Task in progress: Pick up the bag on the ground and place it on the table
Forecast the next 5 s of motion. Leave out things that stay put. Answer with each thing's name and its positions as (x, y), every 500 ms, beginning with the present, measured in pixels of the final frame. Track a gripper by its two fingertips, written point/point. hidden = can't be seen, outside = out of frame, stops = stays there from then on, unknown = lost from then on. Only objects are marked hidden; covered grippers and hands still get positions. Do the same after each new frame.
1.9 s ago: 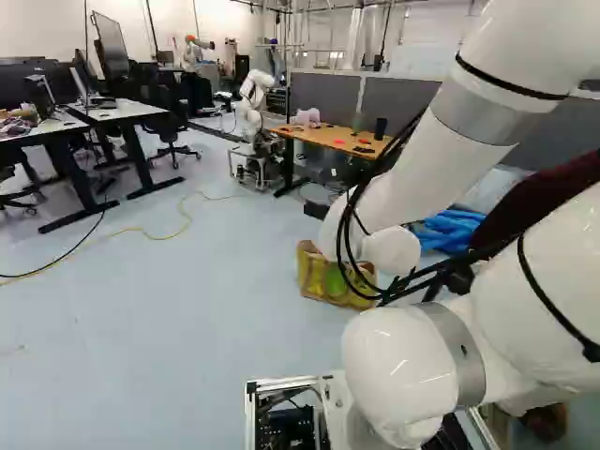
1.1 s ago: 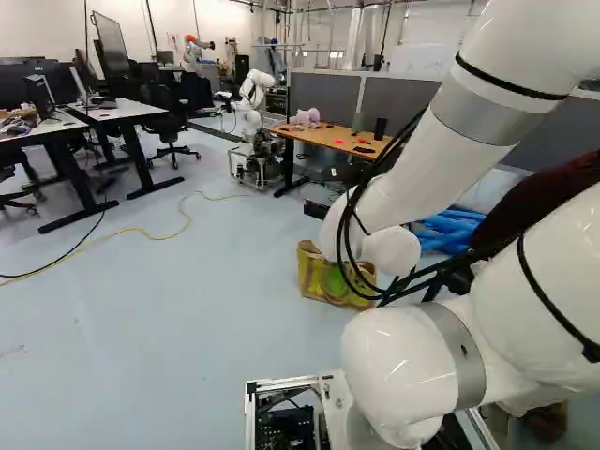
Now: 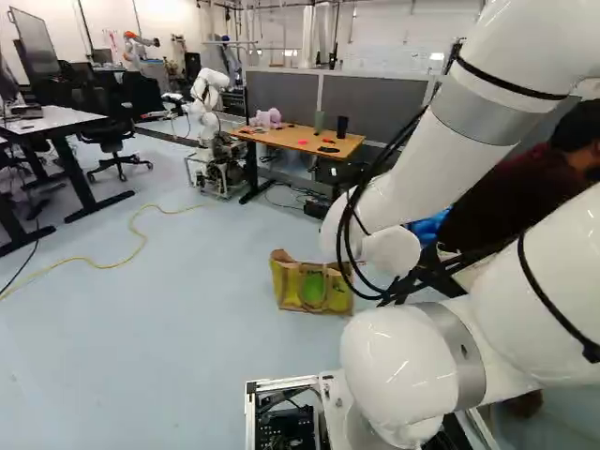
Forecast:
yellow-green burlap tote bag: (312, 284) (311, 290) (312, 297) (313, 309) (313, 316) (314, 321) stops
robot's right gripper: (310, 202)/(351, 200) (310, 202)/(351, 200) (310, 202)/(351, 200) (310, 202)/(351, 200) (310, 202)/(351, 200) (310, 202)/(351, 200) (308, 205)/(347, 204) (308, 210)/(345, 210) (308, 217)/(344, 219) (307, 228)/(342, 233) (306, 237)/(341, 243)

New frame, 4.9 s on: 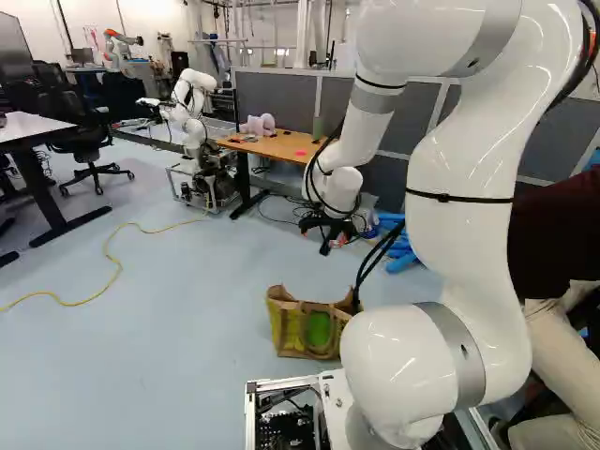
robot's right gripper: (306, 236)/(341, 241) (306, 243)/(340, 248) (306, 249)/(338, 257) (306, 252)/(336, 268) (308, 256)/(333, 277) (310, 261)/(328, 286) (312, 266)/(323, 294) (313, 271)/(320, 299) (313, 277)/(319, 305) (312, 282)/(319, 310) (312, 288)/(318, 315)

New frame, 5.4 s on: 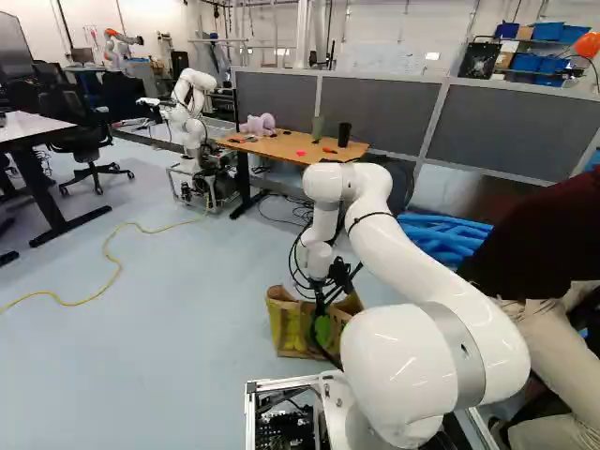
yellow-green burlap tote bag: (314, 325) (314, 325) (314, 325) (314, 324) (313, 321) (313, 316) (314, 311) (315, 306) (317, 301) (319, 296) (320, 292)
robot's right gripper: (311, 292)/(317, 319) (310, 297)/(316, 324) (310, 301)/(316, 328) (311, 312)/(314, 325) (312, 317)/(312, 318) (313, 312)/(313, 313) (313, 307)/(314, 308) (314, 303)/(314, 304) (315, 297)/(316, 298) (316, 292)/(317, 293) (317, 286)/(318, 287)

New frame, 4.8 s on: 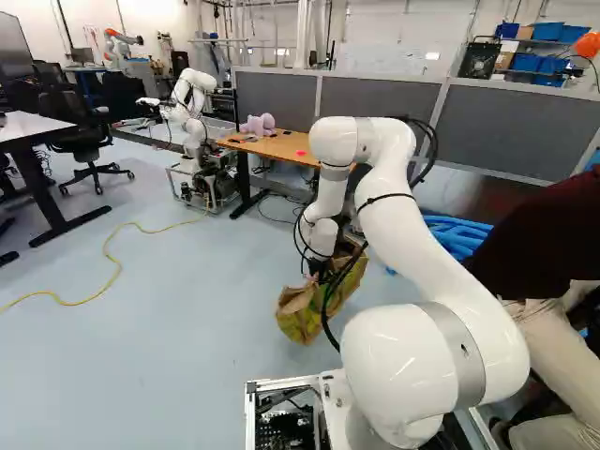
yellow-green burlap tote bag: (320, 293) (320, 289) (319, 285) (319, 280) (319, 275) (319, 268) (320, 262) (319, 255) (318, 248) (317, 242) (316, 236)
robot's right gripper: (316, 289)/(317, 289) (317, 283)/(318, 283) (318, 277)/(319, 277) (319, 271)/(320, 271) (319, 264)/(321, 264) (320, 258)/(321, 258) (321, 251)/(322, 250) (321, 244)/(322, 244) (320, 239)/(321, 239) (319, 234)/(320, 234) (318, 229)/(319, 229)

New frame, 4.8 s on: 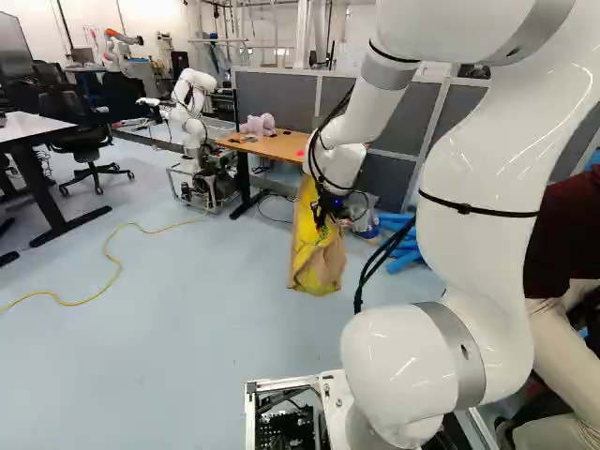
yellow-green burlap tote bag: (316, 238) (315, 233) (314, 227) (313, 221) (312, 214) (312, 206) (313, 198) (314, 189) (316, 179) (317, 169) (318, 167)
robot's right gripper: (318, 231)/(320, 231) (317, 226)/(318, 226) (316, 222)/(317, 222) (314, 216)/(316, 216) (313, 209)/(314, 209) (311, 201)/(313, 201) (312, 193)/(313, 193) (313, 184)/(314, 184) (314, 174)/(315, 174) (315, 163)/(317, 163) (315, 162)/(317, 162)

